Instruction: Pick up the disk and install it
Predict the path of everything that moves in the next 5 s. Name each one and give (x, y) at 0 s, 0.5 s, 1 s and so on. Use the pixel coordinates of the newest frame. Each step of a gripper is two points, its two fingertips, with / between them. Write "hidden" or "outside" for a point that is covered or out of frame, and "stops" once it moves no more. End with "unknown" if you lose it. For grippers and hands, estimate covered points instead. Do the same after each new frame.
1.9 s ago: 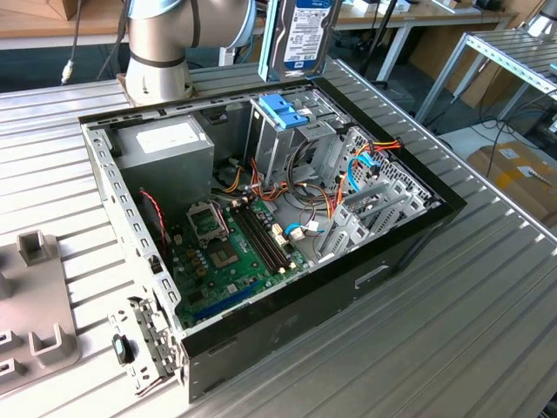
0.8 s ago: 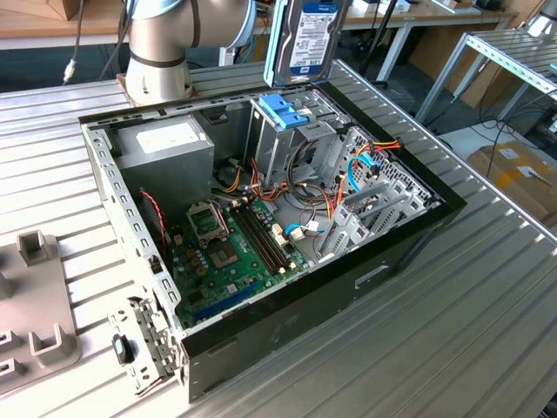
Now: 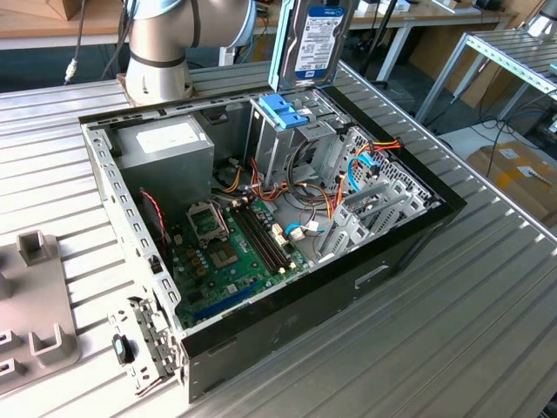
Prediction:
hard disk in blue caddy: (312, 31) (316, 34) (319, 36) (322, 38) (326, 40) (328, 42) (331, 44) (333, 45) stops
gripper: outside/(332, 4) outside/(337, 7) (328, 1)/(340, 9) (331, 3)/(343, 11) (333, 4)/(345, 12) (336, 6)/(347, 13) (338, 8)/(350, 15) (341, 9)/(353, 17) stops

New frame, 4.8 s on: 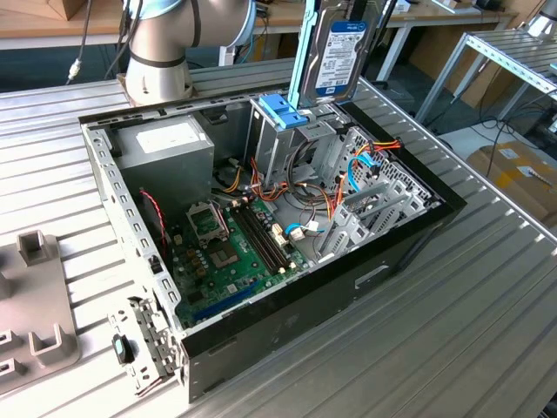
hard disk in blue caddy: (335, 47) (336, 47) (336, 47) (337, 48) (337, 48) (338, 48) (339, 49) (339, 50) (340, 51) (343, 53) (346, 55)
gripper: (342, 10)/(354, 18) (342, 10)/(355, 18) (343, 11)/(355, 19) (344, 12)/(357, 20) (345, 12)/(357, 20) (345, 12)/(358, 20) (346, 13)/(358, 21) (347, 13)/(359, 21) (348, 15)/(361, 23) (350, 16)/(363, 24) (353, 18)/(366, 26)

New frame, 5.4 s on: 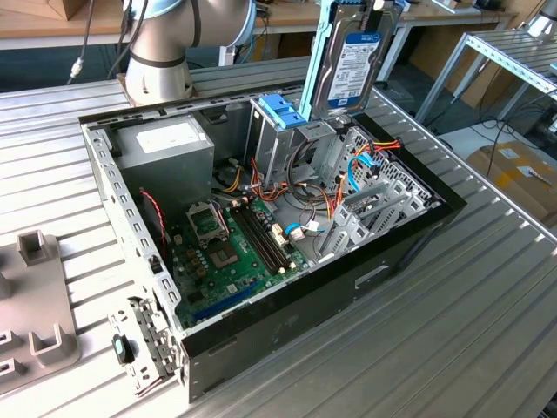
hard disk in blue caddy: (349, 58) (350, 61) (350, 63) (350, 64) (351, 66) (353, 68) (355, 71) (357, 72) stops
gripper: (356, 21)/(369, 29) (357, 25)/(370, 33) (357, 27)/(370, 36) (357, 28)/(370, 36) (359, 29)/(372, 38) (361, 32)/(374, 40) (363, 34)/(376, 42) (365, 36)/(378, 44) stops

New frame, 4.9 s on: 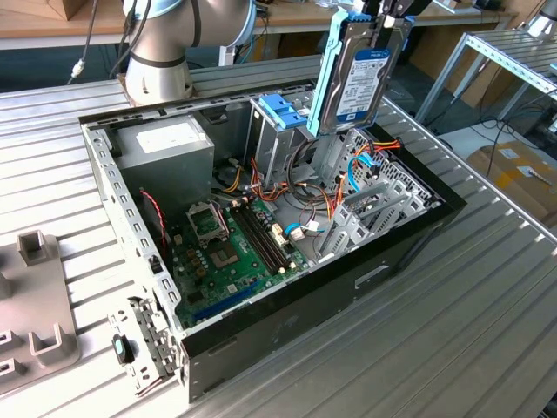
hard disk in blue caddy: (358, 73) (362, 78) (367, 82) (371, 88) (376, 93) (379, 96) (379, 96) (379, 96) (380, 97) stops
gripper: (366, 37)/(379, 46) (369, 40)/(383, 48) (375, 45)/(388, 54) (380, 51)/(395, 60) (385, 56)/(400, 65) (388, 58)/(402, 68) (388, 58)/(403, 68) (388, 58)/(403, 68) (389, 59)/(404, 69) stops

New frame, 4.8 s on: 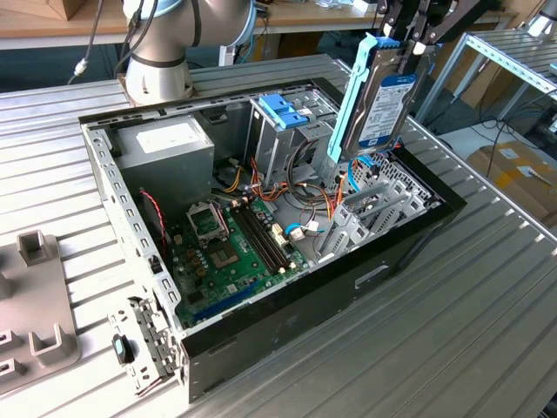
hard disk in blue caddy: (383, 99) (383, 100) (384, 100) (384, 100) (386, 102) (388, 104) (390, 105) (391, 107) stops
gripper: (391, 61)/(406, 71) (392, 61)/(407, 71) (393, 62)/(408, 72) (393, 62)/(408, 72) (394, 62)/(409, 72) (397, 64)/(412, 75) (400, 67)/(415, 77) (401, 68)/(417, 79) (401, 68)/(417, 79) (402, 69)/(418, 79) (406, 72)/(422, 83)

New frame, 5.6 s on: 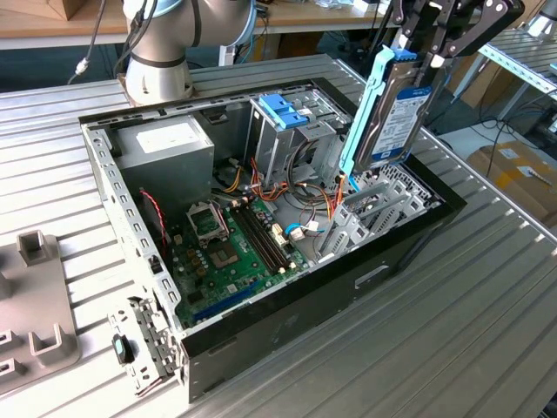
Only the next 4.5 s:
hard disk in blue caddy: (397, 111) (397, 114) (397, 118) (398, 122) (396, 128) (396, 130) (396, 130) (396, 133) (397, 137) (397, 139)
gripper: (407, 72)/(423, 83) (408, 73)/(424, 84) (410, 76)/(426, 87) (407, 84)/(423, 95) (405, 91)/(421, 102) (406, 92)/(421, 102) (406, 92)/(421, 103) (407, 93)/(422, 104) (407, 98)/(422, 109) (407, 104)/(422, 115)

